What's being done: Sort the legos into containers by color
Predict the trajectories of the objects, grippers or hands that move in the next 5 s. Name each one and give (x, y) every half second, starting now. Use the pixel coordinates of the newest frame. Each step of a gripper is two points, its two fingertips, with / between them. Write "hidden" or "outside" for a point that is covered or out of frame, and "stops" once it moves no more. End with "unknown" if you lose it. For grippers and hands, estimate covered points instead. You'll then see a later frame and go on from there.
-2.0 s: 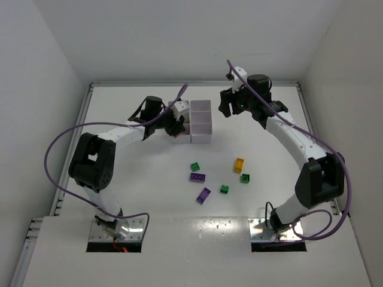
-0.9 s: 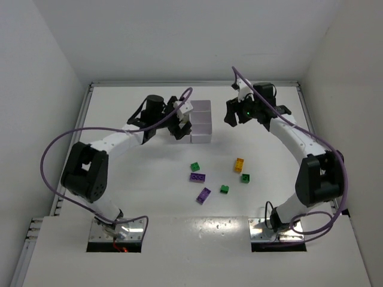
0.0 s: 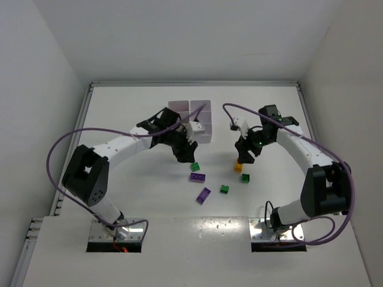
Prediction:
purple lego brick: (197, 178) (197, 178) (197, 178) (194, 172) (176, 144) (155, 122) (150, 124) (147, 124) (151, 123) (163, 118) (164, 117)
purple lego brick: (203, 195) (203, 195) (203, 195) (203, 195) (203, 195) (203, 195) (203, 195) (202, 194) (199, 173) (197, 108) (197, 109)
robot's left gripper: (191, 151)/(195, 161) (196, 173)/(195, 185) (197, 173)/(196, 186) (199, 174)/(198, 181) (185, 144)/(188, 149) (152, 124)/(156, 127) (146, 127)/(151, 129) (146, 127)/(150, 129) (149, 125)/(154, 127) (162, 120)/(166, 122) (162, 120)/(166, 121)
robot's right gripper: (239, 162)/(243, 151) (246, 169)/(251, 158) (249, 169)/(255, 158) (250, 170)/(256, 158) (239, 175)/(236, 162) (212, 183)/(201, 173) (208, 193)/(197, 183) (208, 198)/(199, 190) (207, 188)/(203, 183) (201, 111)/(200, 105) (201, 112)/(201, 107)

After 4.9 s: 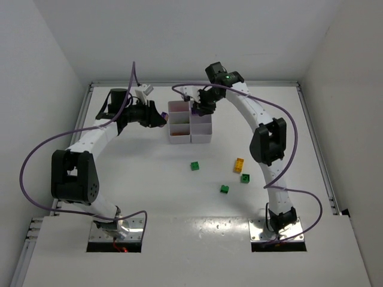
purple lego brick: (164, 117) (164, 117) (164, 117) (166, 114) (186, 95) (206, 91) (204, 98) (203, 102) hidden hidden hidden
purple lego brick: (197, 110) (199, 101) hidden hidden hidden hidden hidden hidden hidden hidden hidden
robot's left gripper: (162, 120)/(166, 121) (162, 120)/(166, 122) (162, 119)/(166, 121) (162, 119)/(166, 120) (185, 97)/(189, 99) (202, 91)/(206, 96) (200, 99)/(203, 105) (198, 98)/(202, 108) (199, 101)/(203, 112) (187, 117)/(194, 129) (183, 123)/(191, 133)
robot's right gripper: (201, 114)/(200, 108) (203, 105)/(203, 99) (201, 104)/(201, 98) (201, 109)/(202, 98) (226, 84)/(235, 72) (253, 100)/(265, 91) (258, 100)/(270, 92) (257, 101)/(269, 93) (253, 113)/(262, 104) (251, 178)/(253, 168) (246, 180)/(250, 166)

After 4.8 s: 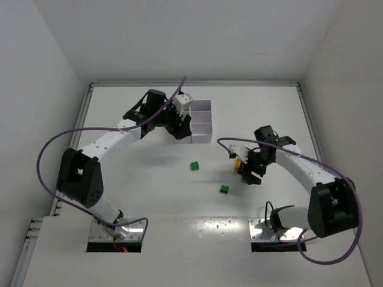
robot's left gripper: (183, 123)/(192, 133) (183, 122)/(192, 133) (182, 122)/(191, 133) (178, 118)/(188, 128) (166, 109)/(178, 116) (160, 107)/(173, 112) (160, 107)/(173, 113) (178, 123)/(185, 135) (194, 150)/(195, 164) (196, 160)/(196, 173) (196, 163)/(197, 168)
robot's right gripper: (248, 183)/(251, 169) (244, 181)/(247, 168) (245, 183)/(246, 175) (235, 155)/(237, 149) (202, 122)/(206, 119) (196, 118)/(201, 115) (195, 120)/(204, 117) (201, 115)/(214, 109) (252, 126)/(266, 122) (264, 126)/(279, 124) (264, 128)/(280, 126)

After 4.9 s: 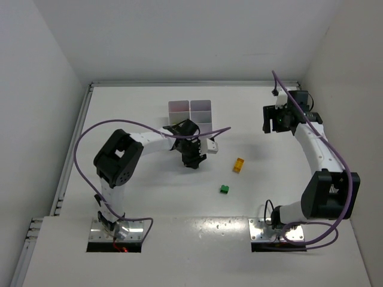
robot's left gripper: (197, 162)/(197, 168) (207, 108)/(211, 113) (207, 115)/(212, 116) (205, 109)/(210, 109) (202, 111)/(207, 112) (197, 115)/(207, 116) (196, 105)/(208, 108) (158, 82)/(175, 83) (157, 98)/(174, 100) stops
robot's right gripper: (265, 128)/(280, 126) (261, 129)/(276, 126) (260, 128)/(275, 126) (260, 128)/(275, 126) (259, 128)/(274, 126) (259, 128)/(274, 126) (244, 139)/(254, 131) (227, 189)/(226, 175) (222, 194)/(222, 180) (222, 190)/(222, 182) (211, 167)/(212, 162)

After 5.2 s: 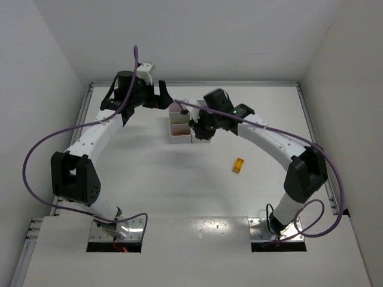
orange lego brick: (179, 135) (179, 135) (179, 135) (184, 135) stops
yellow lego brick: (238, 165) (238, 165) (238, 165) (238, 165) (238, 165) (238, 165) (238, 165) (235, 147) (232, 127) (215, 115) (210, 118)
robot's right gripper: (197, 136)/(199, 132) (192, 120)/(194, 116) (197, 109)/(200, 106) (198, 122)/(204, 112) (205, 118)/(214, 107) (231, 168)/(243, 165) (233, 170)/(247, 172) (236, 163)/(241, 164) (234, 132)/(238, 130) (215, 119)/(217, 115) (212, 119)/(213, 115)

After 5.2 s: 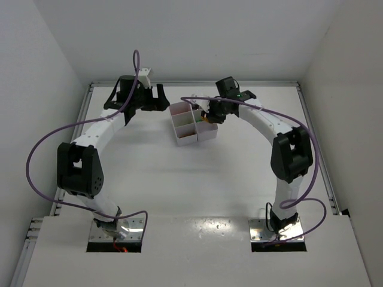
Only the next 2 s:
yellow lego brick: (208, 120) (207, 121) (206, 125) (206, 130) (206, 130)
robot's right gripper: (210, 120)/(211, 116) (209, 123)/(209, 118) (209, 126)/(209, 118) (211, 108)/(215, 102) (241, 115)/(248, 113)

